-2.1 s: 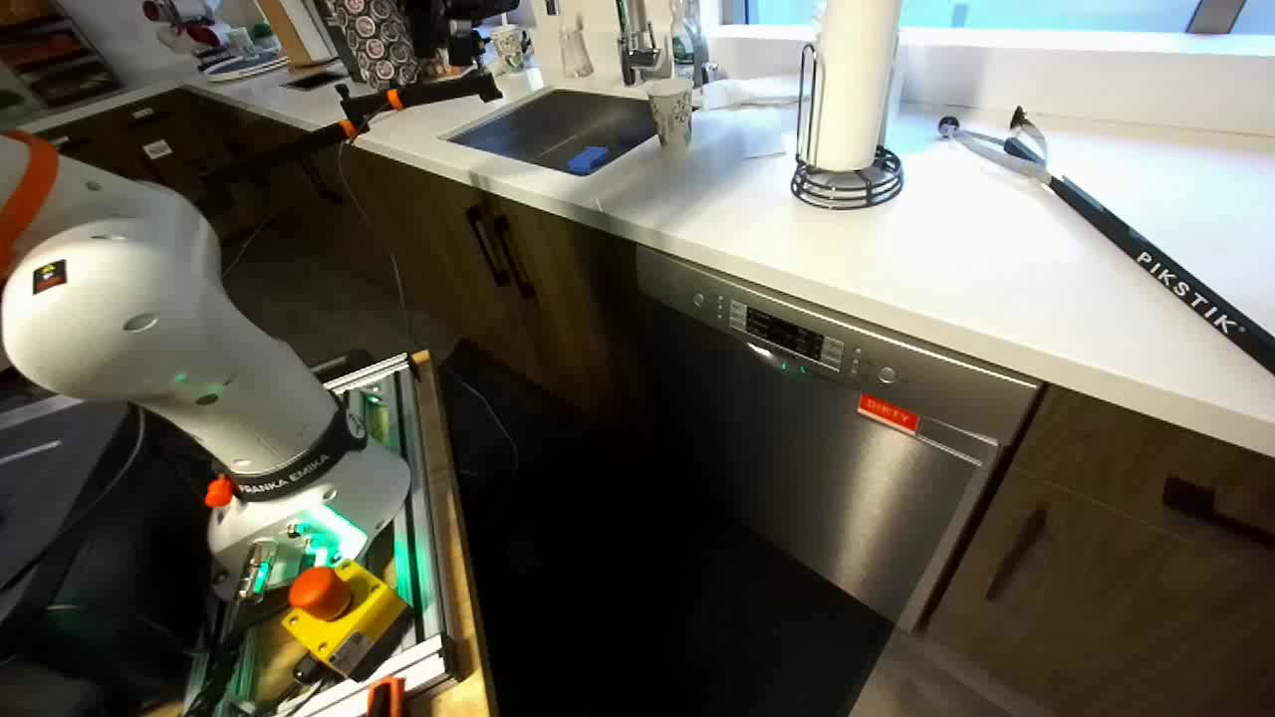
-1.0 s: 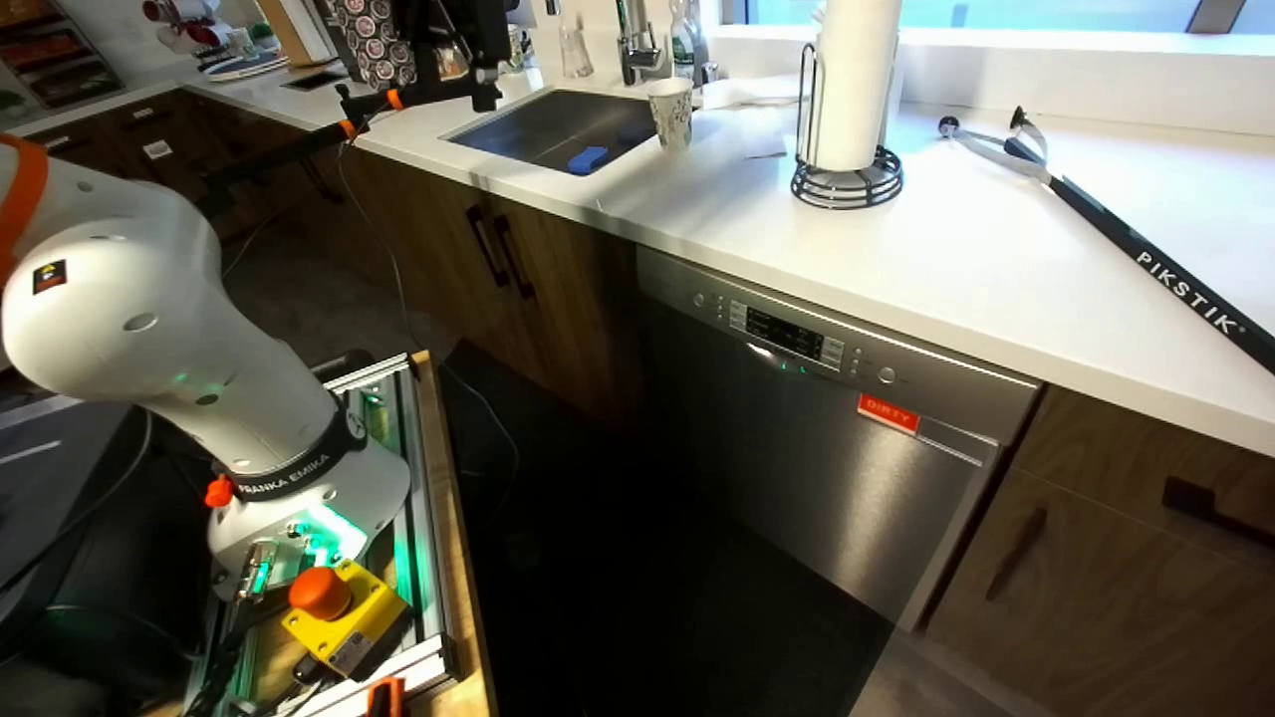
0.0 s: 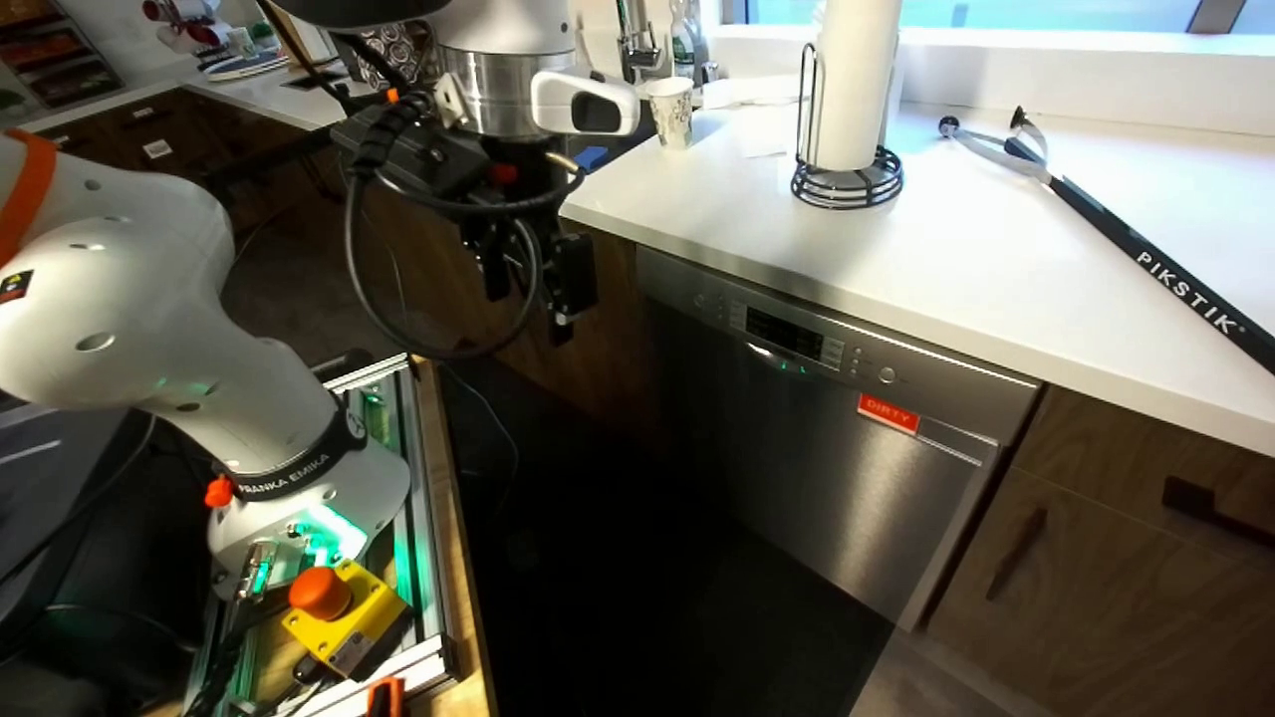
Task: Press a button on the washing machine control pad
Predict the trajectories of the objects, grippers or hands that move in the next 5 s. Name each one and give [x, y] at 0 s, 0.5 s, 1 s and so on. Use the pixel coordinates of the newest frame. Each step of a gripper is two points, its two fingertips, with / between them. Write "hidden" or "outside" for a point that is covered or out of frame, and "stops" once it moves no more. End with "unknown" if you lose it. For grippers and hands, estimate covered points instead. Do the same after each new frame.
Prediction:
gripper: [561, 342]/[501, 303] [565, 347]/[507, 307] [686, 399]/[622, 360] [738, 464]/[691, 428] [799, 438]/[786, 428] [795, 428]/[795, 427] [800, 368]/[799, 368] [810, 406]/[809, 406] [839, 420]/[838, 420] [862, 416]/[861, 416] [861, 411]/[860, 410]

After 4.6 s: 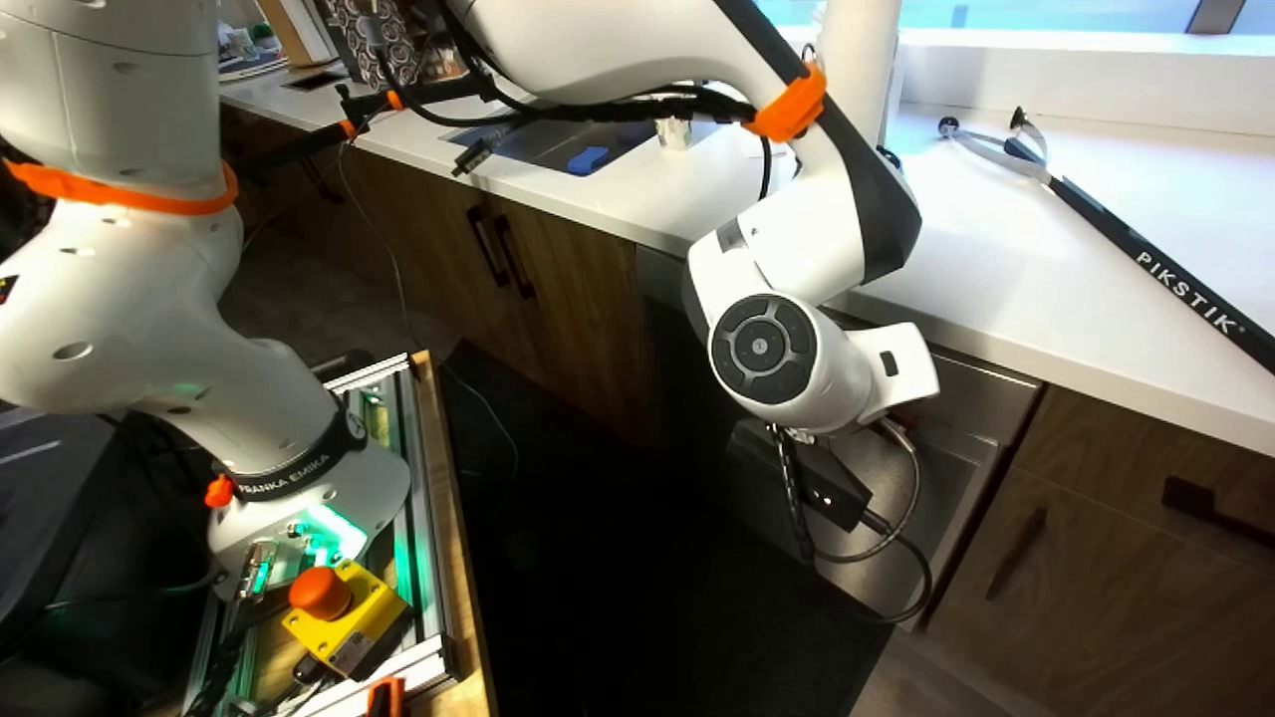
gripper: [862, 415]/[861, 415] [862, 407]/[861, 406] [866, 395]/[865, 395] [866, 395]/[865, 395] [863, 394]/[862, 394] [875, 396]/[874, 396] stops

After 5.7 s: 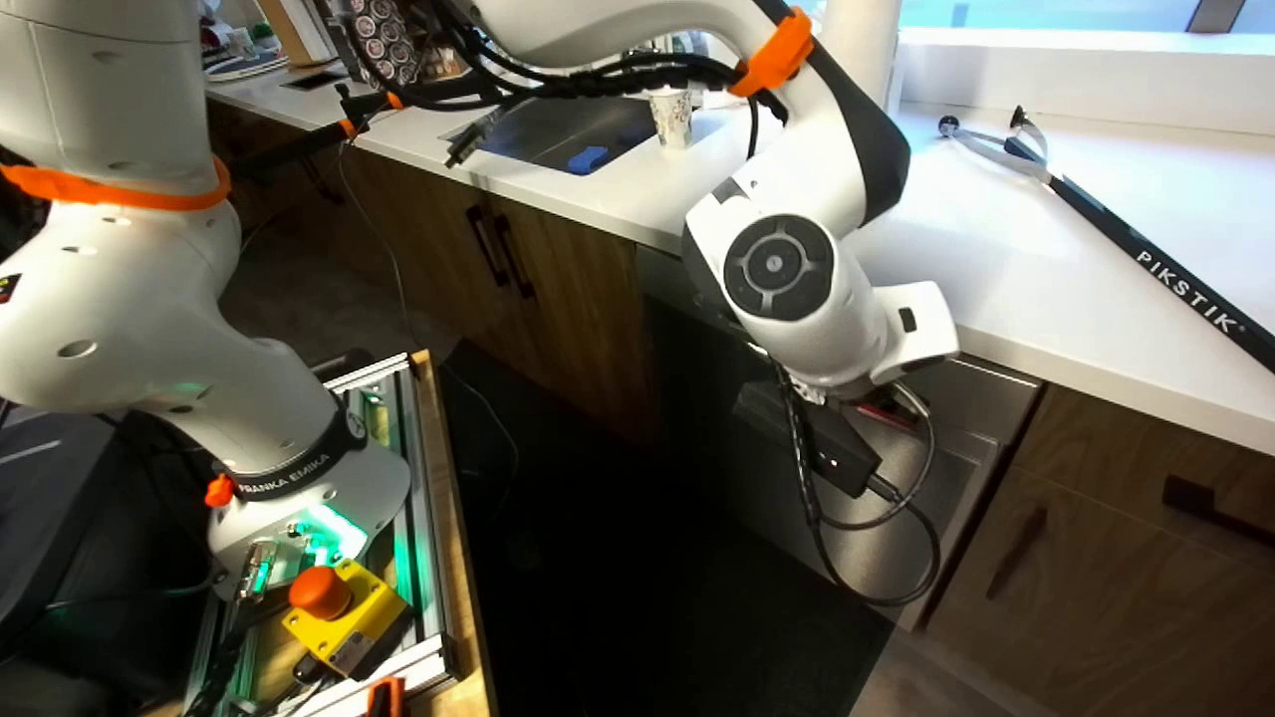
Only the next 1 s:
gripper: [876, 403]/[875, 402] [845, 437]/[811, 410] [828, 434]/[779, 371]

